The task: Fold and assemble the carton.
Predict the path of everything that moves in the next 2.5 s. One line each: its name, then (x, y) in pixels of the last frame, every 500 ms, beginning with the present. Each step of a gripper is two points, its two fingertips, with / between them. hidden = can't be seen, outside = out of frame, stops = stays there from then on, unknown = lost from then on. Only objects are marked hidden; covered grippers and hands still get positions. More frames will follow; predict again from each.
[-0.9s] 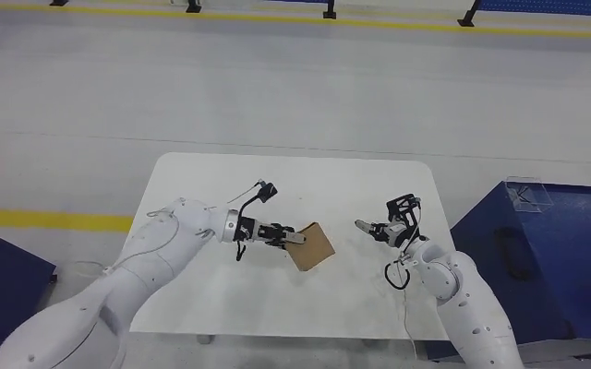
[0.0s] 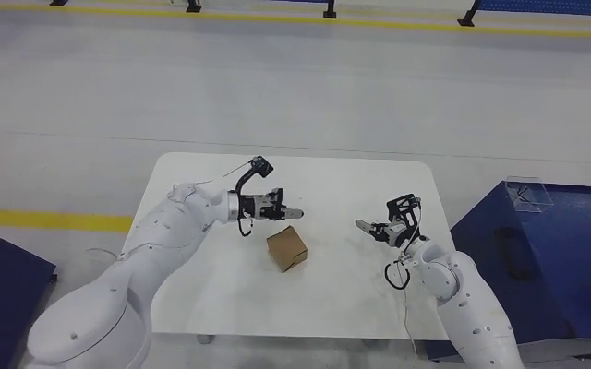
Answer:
robot's left gripper: (284, 198)/(302, 215) (311, 239)/(311, 240) (308, 242)/(308, 243) (309, 238)/(309, 238) stops

